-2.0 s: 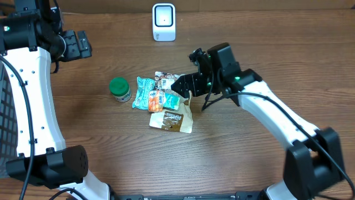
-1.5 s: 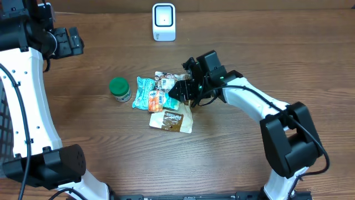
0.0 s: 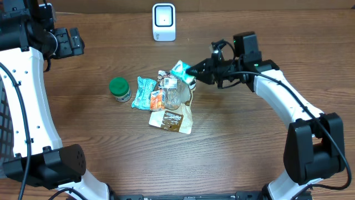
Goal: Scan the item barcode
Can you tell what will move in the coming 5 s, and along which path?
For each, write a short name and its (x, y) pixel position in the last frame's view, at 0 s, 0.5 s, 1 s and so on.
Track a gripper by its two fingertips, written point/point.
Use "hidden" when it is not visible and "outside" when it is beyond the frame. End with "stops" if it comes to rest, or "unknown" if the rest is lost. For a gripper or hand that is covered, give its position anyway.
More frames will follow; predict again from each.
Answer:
small teal tissue pack: (183, 72) (180, 61) (180, 60) (179, 57) (177, 58) (179, 59) (192, 55) hidden hidden hidden (178, 30)
robot's right gripper: (188, 74)/(188, 74) (185, 63)/(185, 63) (186, 61)/(186, 61) (186, 61)/(186, 61) (181, 61)/(181, 61) (185, 65)/(185, 65) (196, 32)/(196, 32) outside (167, 17)/(167, 17) (166, 21)/(166, 21) (175, 23)/(175, 23)

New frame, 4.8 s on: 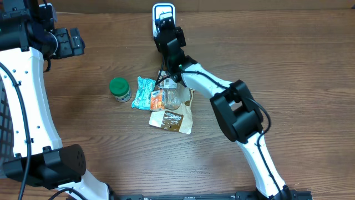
small teal tissue pack: (165, 17) (196, 50) (227, 82) (230, 100) (237, 101) hidden hidden (237, 101) stops
robot's right gripper: (169, 26)/(170, 26) (196, 33)/(196, 33) (231, 80)/(231, 80) (226, 89)/(252, 96) (194, 76)/(213, 80) (162, 101)/(177, 103) (156, 104)/(167, 106) (165, 106)/(165, 106) (179, 94)/(179, 94) (209, 97)/(210, 97) (174, 115)/(185, 109)

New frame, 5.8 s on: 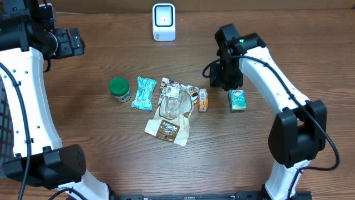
small orange tissue pack: (203, 100) (195, 106) (186, 111) (186, 113) (185, 113) (182, 114) (190, 112) (197, 110) (199, 110) (198, 110) (193, 88)
beige and brown snack pouch: (172, 112) (168, 112) (164, 113) stops
robot's right gripper: (212, 88)/(221, 89) (212, 99)/(217, 99) (185, 109)/(191, 107) (185, 107)/(194, 106) (186, 115)/(193, 117) (180, 119)/(187, 122) (195, 110)/(202, 109) (200, 111)/(208, 111) (202, 110)/(210, 111) (204, 113)/(204, 113) (196, 97)/(196, 97)

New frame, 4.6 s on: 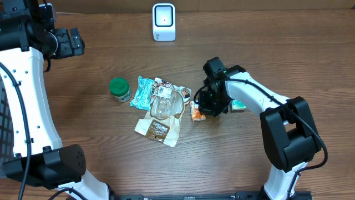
small orange tissue pack: (197, 111) (192, 83) (191, 65) (191, 61) (193, 53) hidden (168, 7) (168, 8) hidden (242, 57) (259, 87)
robot's right gripper: (202, 114)/(202, 114) (197, 87)/(197, 87) (196, 71)/(196, 71) (196, 75)/(196, 75) (197, 37)/(197, 37) (175, 2)/(175, 2) (173, 13)/(173, 13) (172, 17)/(172, 17) (188, 22)/(188, 22) (255, 67)/(255, 67) (252, 90)/(267, 96)

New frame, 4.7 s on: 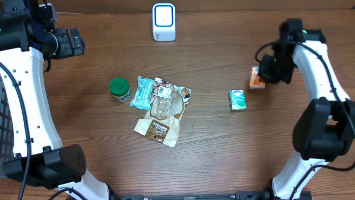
small orange tissue pack: (257, 78) (260, 92) (261, 98) (261, 98) hidden hidden (261, 98) stops
beige and brown snack pouch: (163, 112) (163, 112) (163, 112) (163, 112) (163, 112) (163, 112) (163, 112) (164, 111) (165, 111) (170, 110) (176, 109)
robot's left gripper: (45, 54)/(78, 46) (45, 54)/(78, 46) (45, 54)/(78, 46) (57, 52)/(87, 42) (117, 66)/(117, 66) (150, 97)/(150, 97) (156, 100)/(157, 100) (160, 104)/(160, 104) (160, 105)/(160, 105) (161, 111)/(161, 111) (163, 113)/(163, 113)
robot's right gripper: (262, 83)/(262, 83) (249, 86)/(267, 93) (208, 86)/(222, 90) (196, 104)/(208, 108) (184, 108)/(195, 112) (181, 107)/(191, 113) (181, 107)/(191, 113) (179, 108)/(186, 112) (174, 113)/(174, 113) (181, 100)/(181, 100) (192, 98)/(204, 101)

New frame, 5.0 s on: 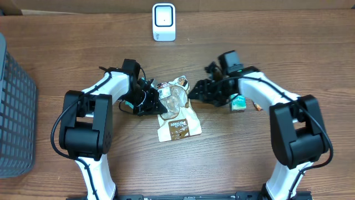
beige and brown snack pouch: (176, 109) (177, 109) (178, 109) (179, 108) (178, 92) (179, 88) (180, 78) (179, 56) (178, 33) (178, 18) (179, 17)
robot's left gripper: (163, 113)/(163, 113) (163, 113)/(163, 113) (163, 113)/(163, 113) (155, 112)/(155, 112) (122, 89)/(127, 87) (106, 94)/(131, 84) stops
robot's right gripper: (190, 98)/(202, 101) (180, 109)/(193, 110) (176, 110)/(180, 111) (182, 109)/(182, 109) (184, 93)/(184, 93) (185, 91)/(185, 91) (186, 84)/(186, 84) (186, 14)/(186, 14) (185, 15)/(185, 15) (185, 19)/(185, 19) (186, 18)/(186, 18)

